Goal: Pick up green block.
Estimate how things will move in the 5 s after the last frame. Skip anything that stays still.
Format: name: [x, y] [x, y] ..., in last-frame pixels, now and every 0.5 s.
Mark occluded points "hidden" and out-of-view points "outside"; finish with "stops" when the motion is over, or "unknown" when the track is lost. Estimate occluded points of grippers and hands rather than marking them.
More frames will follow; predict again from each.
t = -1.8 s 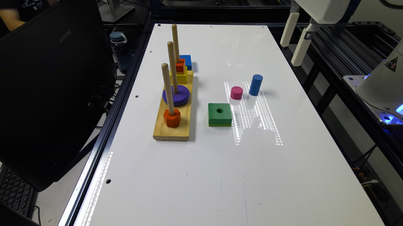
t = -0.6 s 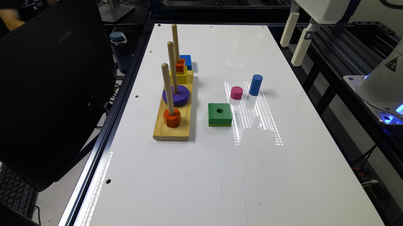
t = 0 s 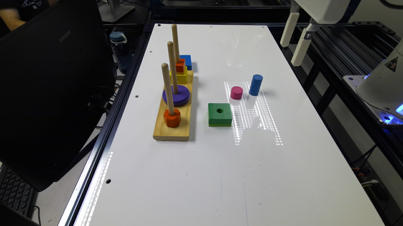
gripper: [287, 49] [287, 49] [287, 48] [285, 46] [277, 47] [270, 47] [258, 47] [251, 48] [249, 50] [242, 52] [234, 57]

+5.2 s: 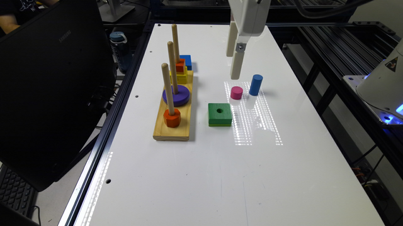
gripper: [232, 61] [225, 68] [225, 70] [224, 80] [224, 86] [222, 93] [222, 95] [221, 101] [220, 106] [219, 113] [219, 113]

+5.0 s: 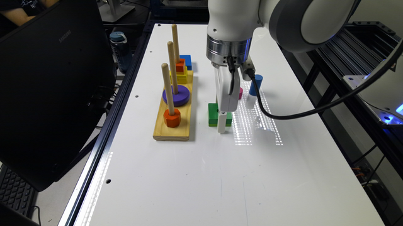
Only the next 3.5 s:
green square block with hole: [220, 115] [220, 116] [220, 116] [220, 116] [220, 116] [221, 104] [223, 92] [225, 80]
gripper: [219, 113] [219, 113] [219, 113] [219, 113] [219, 113] [219, 108] [220, 97] [224, 80]

